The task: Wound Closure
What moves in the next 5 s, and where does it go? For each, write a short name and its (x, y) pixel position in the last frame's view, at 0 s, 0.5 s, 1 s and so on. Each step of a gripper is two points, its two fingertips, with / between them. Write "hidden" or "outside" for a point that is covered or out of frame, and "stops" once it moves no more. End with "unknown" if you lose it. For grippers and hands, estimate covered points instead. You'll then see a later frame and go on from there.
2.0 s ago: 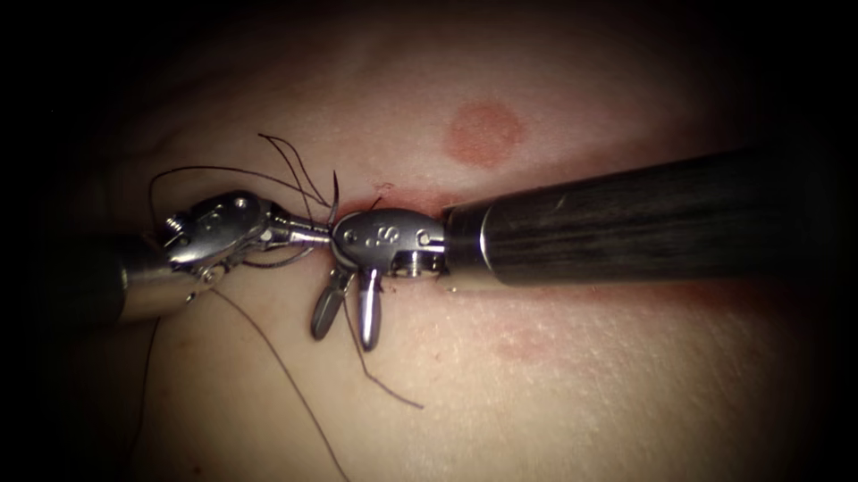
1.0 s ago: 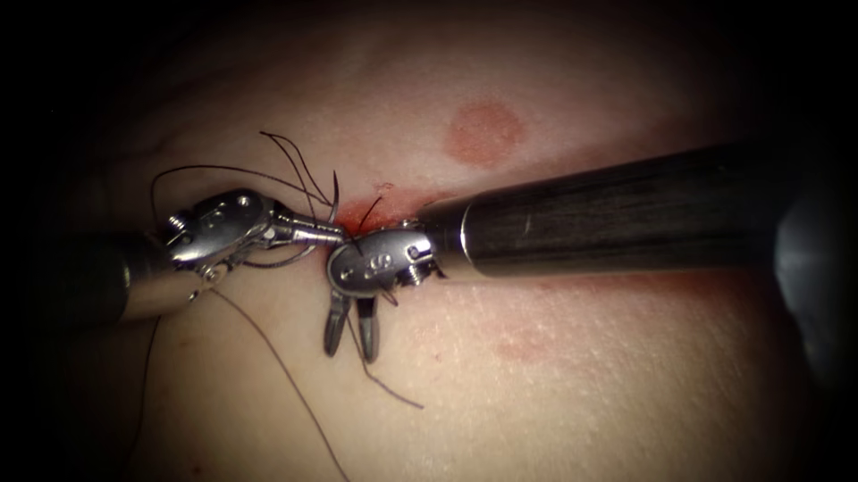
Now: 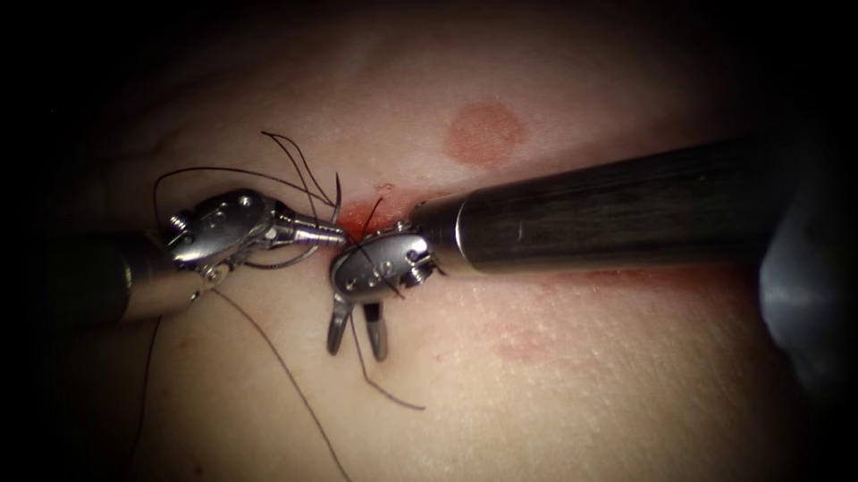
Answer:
dark suture thread: (275, 273) (271, 273) (265, 268) (263, 268) (263, 271) (263, 280) (263, 291) (264, 297) stops
left gripper: (345, 233)/(342, 241) (346, 234)/(343, 242) (339, 240)/(337, 248) (327, 251)/(324, 260) (324, 271)/(320, 281) (310, 304)/(307, 315) (302, 347)/(299, 357) (294, 382)/(291, 392) (251, 415)/(248, 426) (229, 422)/(226, 433) (207, 429)/(204, 440)
right gripper: (332, 353)/(379, 360) (339, 348)/(353, 351) (333, 288)/(340, 293) (341, 255)/(347, 260) (358, 229)/(366, 235) (374, 201)/(381, 206) (387, 174)/(394, 181) (379, 153)/(386, 159) (381, 122)/(385, 129) (388, 107)/(391, 114) (395, 92)/(398, 99)

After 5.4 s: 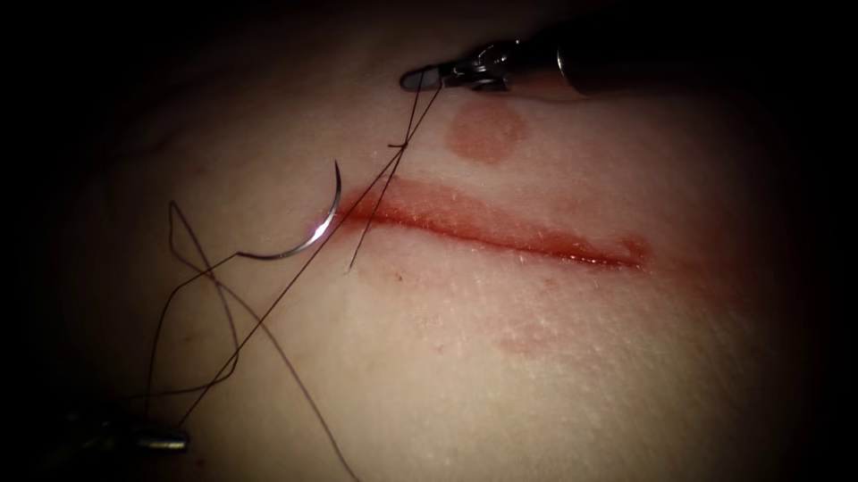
dark suture thread: (268, 297) (264, 304) (259, 312) (255, 320) (255, 306) (256, 281) (254, 269) (244, 256) stops
left gripper: (189, 435)/(186, 446) (189, 437)/(187, 447) (191, 439)/(189, 449) (193, 440)/(190, 451) (194, 396)/(193, 416) (199, 263)/(202, 328) (212, 171)/(214, 236) (137, 125)/(143, 153) (102, 126)/(107, 153) (103, 133)/(109, 154) (122, 141)/(129, 155)
right gripper: (401, 80)/(404, 87) (405, 53)/(408, 59) (413, 28)/(417, 35) (421, 4)/(425, 11) (412, 42)/(415, 54) (410, 80)/(410, 109) (421, 145)/(421, 188) (407, 190)/(404, 240) (397, 169)/(392, 220) (389, 179)/(394, 224) (397, 183)/(406, 225)

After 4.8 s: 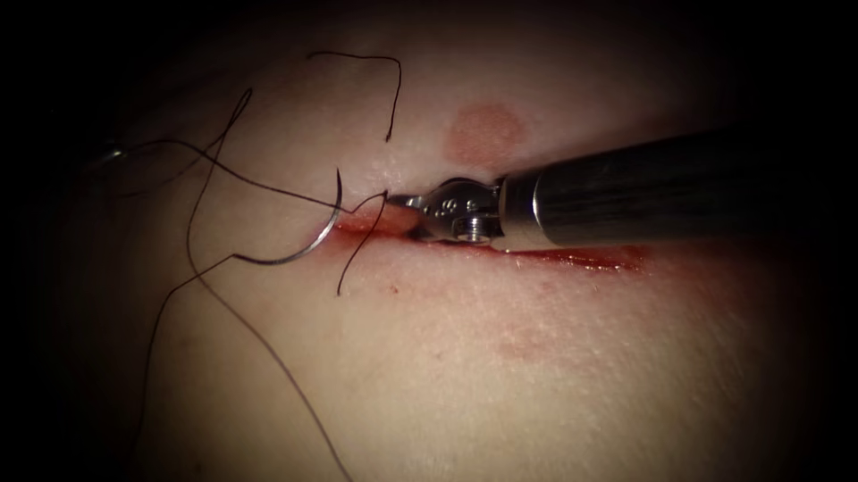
dark suture thread: (241, 254) (244, 252) (243, 251) (249, 257) (270, 264) (281, 264) stops
left gripper: (118, 141)/(126, 155) (127, 141)/(134, 155) (117, 135)/(123, 167) (178, 157)/(179, 226) (335, 179)/(331, 265) (376, 146)/(374, 228) (363, 151)/(358, 232) (350, 157)/(342, 236) (347, 158)/(339, 237) (350, 162)/(341, 241) (357, 172)/(344, 252)
right gripper: (386, 198)/(401, 237) (415, 161)/(414, 208) (439, 130)/(427, 182) (445, 113)/(428, 167) (449, 123)/(433, 179) (476, 150)/(463, 209) (492, 162)/(483, 224) (509, 173)/(504, 238) (501, 186)/(498, 250) (494, 187)/(492, 249) (500, 170)/(497, 230)

